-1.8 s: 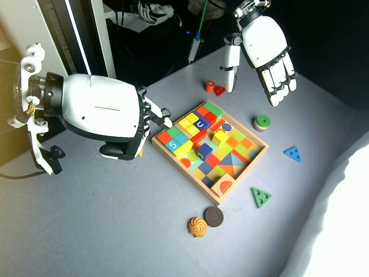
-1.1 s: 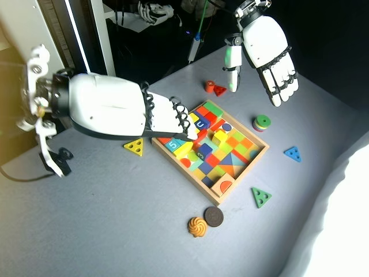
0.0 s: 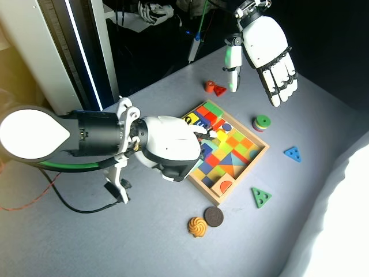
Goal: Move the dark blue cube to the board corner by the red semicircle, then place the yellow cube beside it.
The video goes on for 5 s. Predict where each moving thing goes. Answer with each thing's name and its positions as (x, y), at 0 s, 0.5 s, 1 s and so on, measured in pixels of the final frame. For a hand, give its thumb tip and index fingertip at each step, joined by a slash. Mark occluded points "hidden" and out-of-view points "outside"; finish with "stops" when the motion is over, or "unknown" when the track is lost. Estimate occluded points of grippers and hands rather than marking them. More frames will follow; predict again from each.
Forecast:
dark blue cube: (204, 152) (204, 152) (204, 152) (204, 152) (204, 152) (207, 164) (209, 174) (210, 181) (210, 181) hidden (210, 181)
left robot hand: (191, 141)/(216, 135) (195, 148)/(216, 141) (196, 150)/(214, 141) (197, 152)/(210, 145) (197, 152)/(209, 145) (199, 164)/(212, 158) (201, 175)/(214, 169) (202, 181)/(215, 175) (201, 180)/(215, 177) (206, 160)/(229, 157) (211, 138)/(232, 132)

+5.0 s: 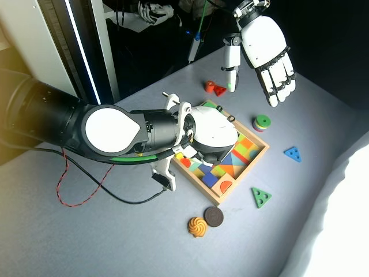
left robot hand: (211, 138)/(232, 132) (211, 140)/(229, 133) (212, 140)/(225, 133) (212, 140)/(224, 133) (213, 140)/(225, 134) (211, 142)/(223, 136) (212, 146)/(224, 140) (214, 150)/(225, 145) (216, 155)/(227, 150) (216, 160)/(228, 154) (218, 158)/(230, 153)

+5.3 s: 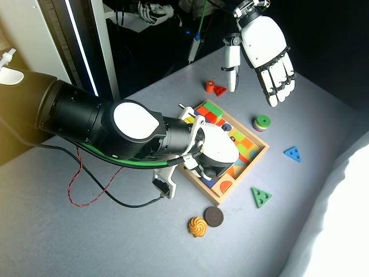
left robot hand: (220, 154)/(232, 149) (218, 155)/(230, 150) (218, 159)/(230, 154) (220, 164)/(232, 159) (225, 163)/(236, 158) (228, 165)/(240, 160) (228, 171)/(241, 165) (223, 169)/(236, 163) (218, 168)/(233, 159) (214, 165)/(227, 160) (211, 170)/(224, 164)

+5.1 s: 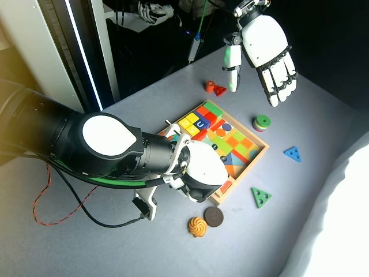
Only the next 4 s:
left robot hand: (211, 171)/(223, 166) (213, 169)/(226, 164) (213, 165)/(226, 159) (208, 165)/(220, 160) (207, 169)/(219, 164) (209, 174)/(222, 169) (217, 170)/(232, 164) (213, 150)/(233, 144) (193, 138)/(216, 133)

